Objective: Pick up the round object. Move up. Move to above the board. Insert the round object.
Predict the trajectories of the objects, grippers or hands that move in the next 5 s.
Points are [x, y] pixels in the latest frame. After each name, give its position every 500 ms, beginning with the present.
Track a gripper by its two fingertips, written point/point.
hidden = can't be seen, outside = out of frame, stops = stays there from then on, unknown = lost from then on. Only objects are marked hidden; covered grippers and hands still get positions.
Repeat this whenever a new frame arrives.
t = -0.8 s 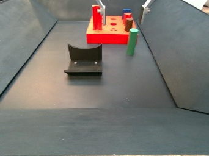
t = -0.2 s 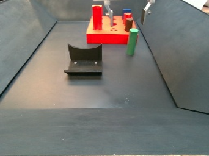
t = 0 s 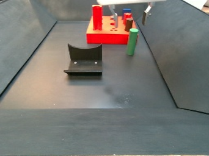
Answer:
green cylinder peg: [132, 42] [132, 42] [131, 42] [130, 42] [130, 42] [130, 42] [131, 32] [132, 23] [134, 8] hidden hidden
gripper: [117, 26]/[141, 25] [124, 36]/[146, 34] [120, 35]/[141, 34] [123, 41]/[136, 40] [125, 42]/[134, 41] [125, 41]/[134, 41] [126, 33]/[135, 33] [127, 22]/[137, 22] [128, 5]/[140, 5] outside outside

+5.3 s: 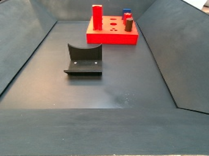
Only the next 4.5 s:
green cylinder peg: hidden hidden hidden hidden [112, 2] [111, 9] [114, 11] [115, 12] [115, 14] [113, 18]
gripper: outside outside outside outside outside [108, 9]/[115, 9] [111, 9]/[119, 10] [111, 11]/[119, 11] [111, 11]/[119, 12] [109, 19]/[117, 19]

